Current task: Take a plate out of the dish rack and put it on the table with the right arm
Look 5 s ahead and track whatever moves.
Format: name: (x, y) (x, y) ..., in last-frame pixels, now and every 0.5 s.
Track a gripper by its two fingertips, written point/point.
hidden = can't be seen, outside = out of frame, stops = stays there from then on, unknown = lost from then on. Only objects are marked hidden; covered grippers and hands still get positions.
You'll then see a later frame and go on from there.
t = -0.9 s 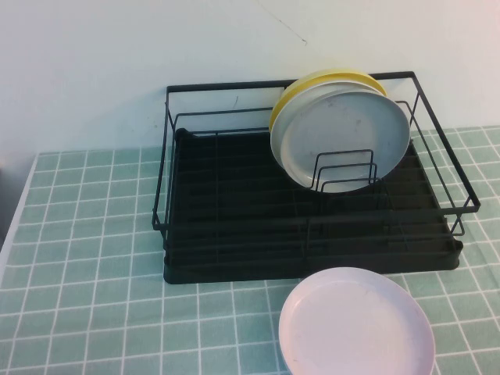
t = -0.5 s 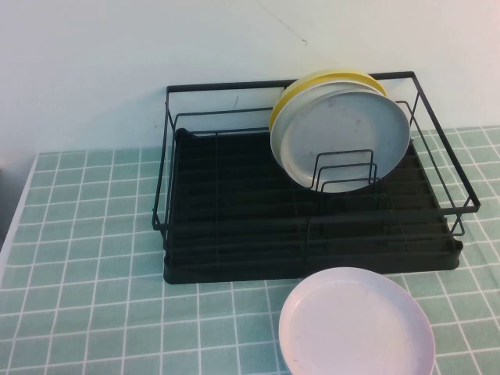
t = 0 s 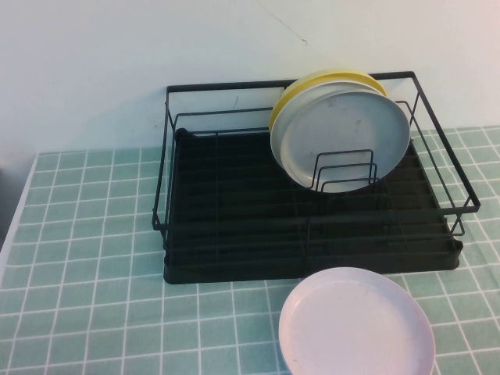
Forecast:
gray plate: (345, 141) (345, 141) (345, 141) (345, 141) (345, 141) (345, 141) (345, 141) (346, 142) (342, 138) (338, 93) (368, 160)
robot's right gripper: outside outside outside outside outside outside (407, 122)/(421, 96) (398, 128)/(412, 106) (403, 112)/(404, 110) (398, 57)/(399, 56) (442, 85)/(442, 85)

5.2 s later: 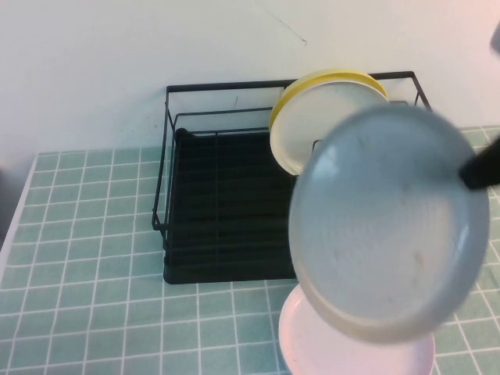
gray plate: (389, 224) (392, 313) (377, 323) (365, 327) (358, 330) stops
robot's right gripper: (466, 167)/(466, 167) (462, 282)/(462, 282) (429, 274)/(433, 270) (433, 231)/(435, 228) outside outside outside outside stops

